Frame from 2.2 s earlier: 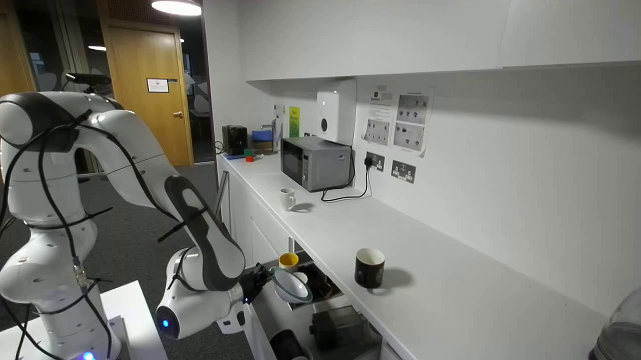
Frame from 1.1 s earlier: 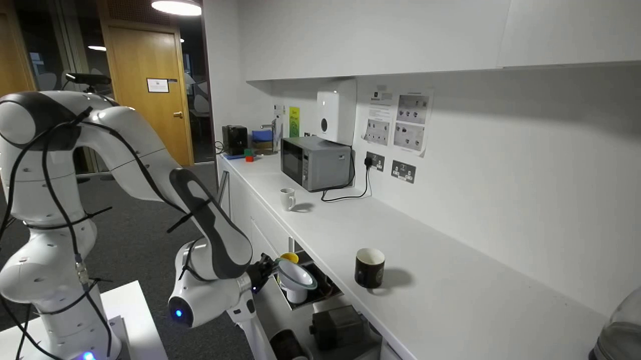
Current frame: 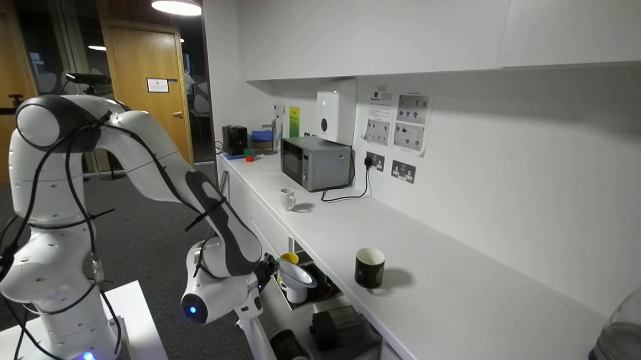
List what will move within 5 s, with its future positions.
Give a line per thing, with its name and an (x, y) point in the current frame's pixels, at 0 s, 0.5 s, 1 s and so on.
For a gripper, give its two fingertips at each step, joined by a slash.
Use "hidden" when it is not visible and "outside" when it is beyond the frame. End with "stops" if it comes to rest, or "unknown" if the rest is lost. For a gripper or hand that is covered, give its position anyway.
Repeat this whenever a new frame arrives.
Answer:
white bowl with green rim: (296, 275) (296, 279) (292, 287) (280, 305) stops
gripper: (276, 267)/(277, 265) (278, 271)/(278, 269) (279, 273)/(280, 270) (276, 280)/(283, 263) (275, 283)/(283, 260) (278, 281)/(286, 257) (284, 277)/(291, 253) (298, 275)/(303, 248) (306, 272)/(306, 243) (315, 269)/(307, 243) (333, 269)/(320, 246)

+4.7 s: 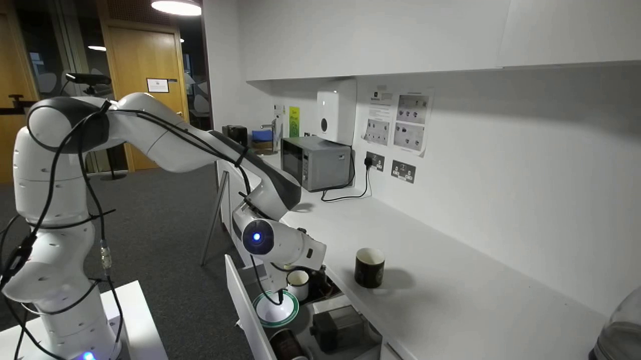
gripper: (323, 269)/(312, 244) (342, 270)/(327, 248) (356, 281)/(340, 259) (360, 292)/(344, 269) (362, 292)/(345, 270) (368, 286)/(350, 266) (373, 288)/(357, 271) (370, 286)/(365, 281) (370, 285)/(366, 281) (365, 284)/(361, 279) (349, 286)/(345, 281)

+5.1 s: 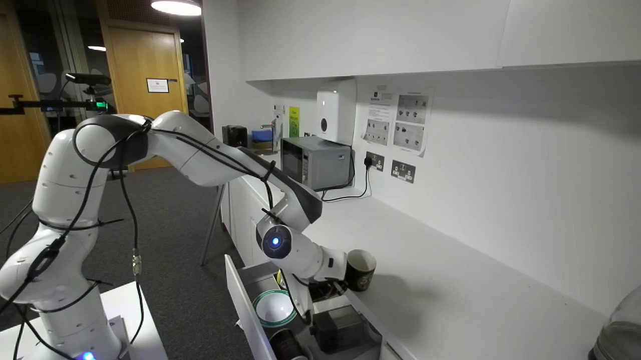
white bowl with green rim: (275, 308) (275, 308) (275, 308) (275, 308) (275, 308) (275, 307) (272, 292) (261, 287) stops
black mug: (359, 270) (344, 276) (330, 309) (317, 302) (304, 296) (294, 294) (296, 316) (295, 310) stops
gripper: (345, 286)/(341, 281) (337, 283)/(333, 278) (328, 285)/(324, 279) (321, 285)/(318, 279) (306, 276)/(304, 270) (295, 271)/(293, 265) (293, 257)/(291, 252) (293, 253)/(291, 248) (292, 252)/(291, 247) (293, 248)/(291, 242) (295, 248)/(287, 229)

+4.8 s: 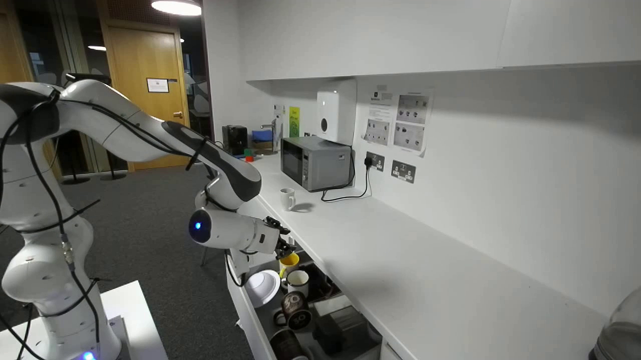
gripper: (294, 249)/(289, 235) (294, 242)/(283, 220) (290, 222)/(276, 206) (287, 209)/(268, 201) (287, 202)/(268, 198) (291, 196)/(271, 194) (293, 193)/(274, 192) (297, 193)/(278, 191) (296, 195)/(277, 193) (294, 195)/(277, 192) (301, 199)/(283, 197)

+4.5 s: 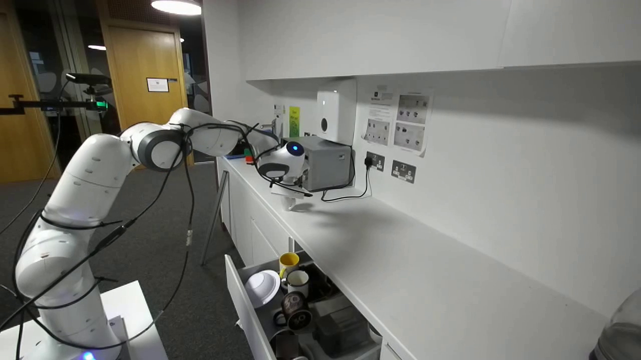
gripper: (294, 195)/(276, 192) (300, 199)/(282, 197) (300, 203)/(282, 201) (294, 201)/(277, 198) (294, 201)/(277, 198) (294, 203)/(277, 199) (291, 205)/(279, 202) (286, 204)/(284, 204) (287, 205)/(285, 205) (290, 207)/(288, 206) (290, 201)/(288, 200)

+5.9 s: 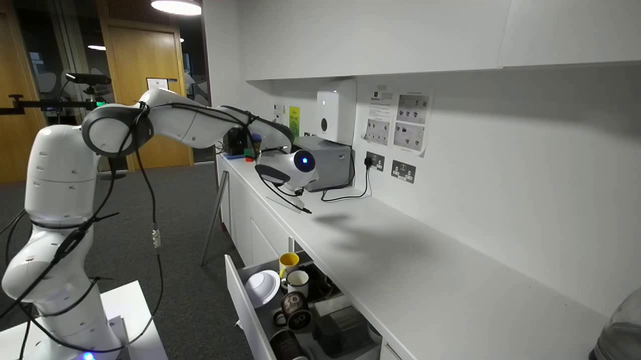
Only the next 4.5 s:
gripper: (286, 194)/(284, 193) (284, 208)/(282, 207) (283, 223)/(282, 221) (283, 231)/(281, 230) (282, 242)/(280, 241) (280, 254)/(279, 252) (284, 266)/(282, 264) (287, 273)/(285, 270) (288, 277)/(287, 274) (286, 288)/(285, 285)

